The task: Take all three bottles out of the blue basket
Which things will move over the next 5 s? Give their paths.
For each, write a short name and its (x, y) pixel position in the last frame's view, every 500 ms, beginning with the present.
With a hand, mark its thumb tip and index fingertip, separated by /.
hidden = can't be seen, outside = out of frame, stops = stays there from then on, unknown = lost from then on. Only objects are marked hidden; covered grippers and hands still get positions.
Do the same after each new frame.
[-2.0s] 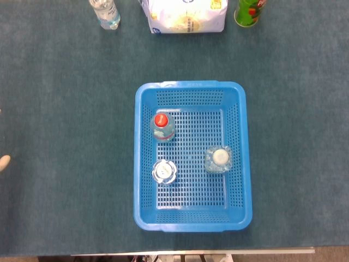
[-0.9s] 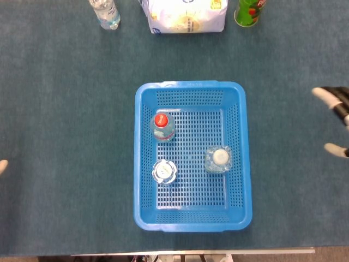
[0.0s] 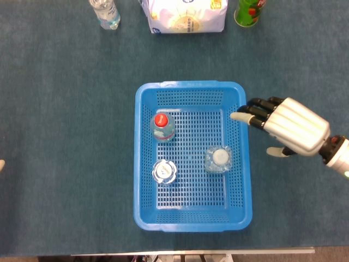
right robot hand: (268, 151)/(232, 116) (254, 159)/(215, 130) (247, 165)/(206, 140) (241, 168)/(200, 144) (238, 170)/(199, 146) (236, 170)/(201, 148) (235, 170)/(208, 152) (235, 169)/(207, 153) (233, 168)/(204, 152) (234, 166)/(207, 151) (236, 162)/(211, 147)

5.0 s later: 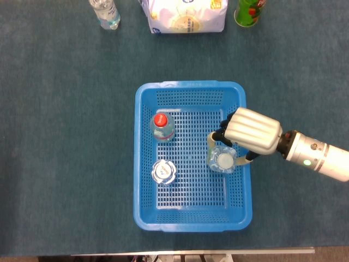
green-label square bottle: (222, 159) (218, 147) (234, 135) (273, 147) (305, 155) (302, 156) (285, 145) (272, 141) stops
left robot hand: outside outside (2, 163)/(0, 115) (8, 161)/(2, 114) (11, 160)/(5, 113) (12, 160)/(6, 113) (17, 160)/(11, 113) (45, 165)/(44, 118) (90, 178)/(106, 135) (112, 186)/(137, 150) (130, 185)/(162, 158)
right robot hand: (236, 162)/(211, 147) (233, 153)/(209, 135) (256, 144)/(231, 121) (294, 158)/(273, 131) (322, 167)/(306, 138) (325, 165)/(309, 132) (326, 159)/(307, 117) (324, 143)/(304, 102) (325, 126)/(305, 83) (332, 118)/(313, 74) (341, 114)/(326, 68)

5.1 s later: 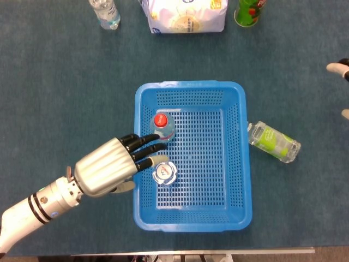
left robot hand: (134, 185)/(167, 159) (143, 187)/(178, 166) (150, 189)/(186, 171) (152, 189)/(188, 173) (154, 189)/(185, 175) (155, 188)/(181, 176) (155, 187)/(179, 175) (156, 188)/(177, 177) (151, 185)/(171, 173) (143, 178)/(163, 166) (133, 169)/(152, 156)
right robot hand: (343, 113)/(328, 67) (345, 115)/(332, 69) (348, 116)/(337, 71) (348, 118)/(342, 72) (348, 119)/(344, 73) (348, 119)/(344, 73) (348, 120)/(345, 74) (348, 120)/(346, 73) (348, 120)/(345, 73) (348, 120)/(343, 74) (348, 121)/(341, 75)

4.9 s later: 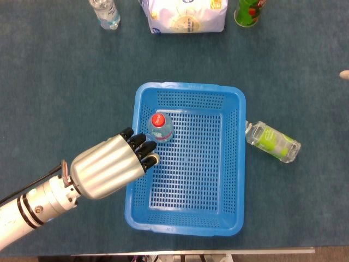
left robot hand: (138, 172)/(158, 160) (112, 153)/(129, 140) (75, 139)/(90, 121) (71, 139)/(91, 102) (99, 136)/(128, 94) (133, 156)/(164, 116) (150, 145)/(180, 108) (165, 144)/(193, 112) (170, 142)/(195, 114) (167, 140)/(189, 116) (160, 133)/(178, 115)

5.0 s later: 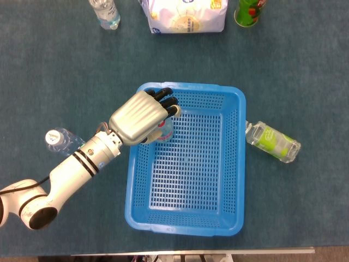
red-capped bottle: (161, 127) (161, 128) (160, 128) (159, 129) (159, 130) (160, 129) (160, 130) (163, 130) (164, 121) (144, 105) (102, 97)
left robot hand: (160, 133)/(178, 115) (150, 130)/(167, 112) (146, 130)/(162, 113) (148, 129)/(162, 115) (148, 131)/(162, 117) (151, 133)/(166, 117) (152, 130)/(165, 118) (153, 131)/(166, 119) (153, 124)/(166, 111) (131, 110)/(145, 95) (91, 100)/(105, 81)

